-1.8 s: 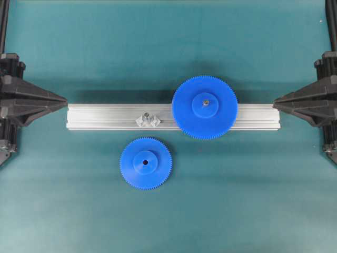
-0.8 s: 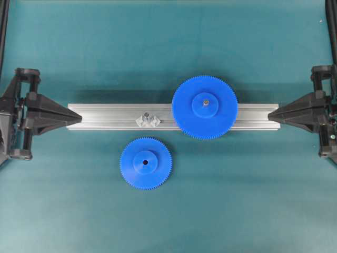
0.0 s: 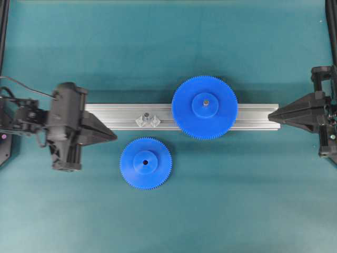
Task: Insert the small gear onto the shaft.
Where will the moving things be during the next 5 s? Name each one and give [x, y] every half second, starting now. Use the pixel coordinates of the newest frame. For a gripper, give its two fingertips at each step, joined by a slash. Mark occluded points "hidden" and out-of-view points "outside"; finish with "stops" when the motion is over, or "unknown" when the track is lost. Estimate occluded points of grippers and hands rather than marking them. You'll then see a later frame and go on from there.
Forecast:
robot's left gripper: [117, 137]/[117, 139] [133, 142]/[132, 144] [143, 149]/[143, 151] [152, 156]/[151, 158] [153, 159]/[153, 161] [155, 161]/[155, 163] [153, 161]/[152, 163] [153, 160]/[153, 164] [156, 145]/[151, 180] stops

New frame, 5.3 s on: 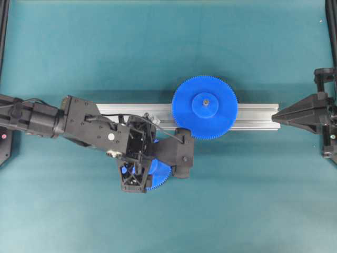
small blue gear: [146, 163] [146, 163] [146, 163] [146, 163] [146, 163] [146, 163] [146, 163] [147, 163] [151, 160] [152, 147] [152, 131]
robot's left gripper: [156, 145]/[151, 179] [157, 144]/[152, 178] [157, 146]/[153, 180] [156, 146]/[152, 179] [155, 146]/[151, 179] [155, 149]/[152, 177] [156, 151]/[152, 176] [158, 150]/[154, 176] [161, 147]/[157, 174] [162, 130]/[159, 158] [165, 114]/[162, 142]

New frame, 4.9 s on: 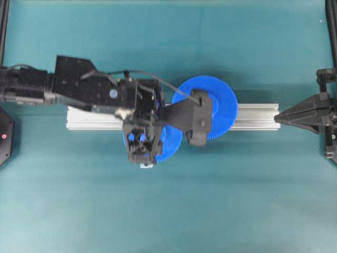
small blue gear: [153, 133] [152, 124] [151, 115] [149, 112] [147, 114] [146, 115] [146, 115] [147, 115] [147, 116] [147, 119] [147, 120]
robot's left gripper: [164, 119]/[161, 147] [164, 102]/[162, 131] [164, 94]/[161, 122] [156, 98]/[153, 125] [157, 99]/[155, 126] [153, 100]/[151, 126] [154, 98]/[152, 124] [156, 98]/[153, 124] [156, 98]/[153, 124] [155, 98]/[152, 124] [158, 91]/[155, 122]

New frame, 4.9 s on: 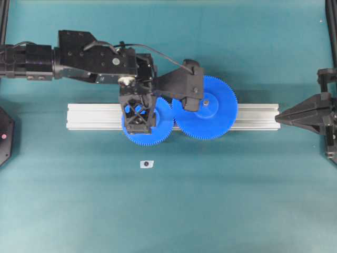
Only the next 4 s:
robot's left gripper: [156, 92]/[153, 123] [158, 91]/[156, 122] [157, 94]/[154, 126] [159, 95]/[156, 126] [160, 94]/[157, 126] [160, 94]/[157, 126] [160, 96]/[158, 128] [160, 97]/[158, 130] [160, 98]/[158, 131]

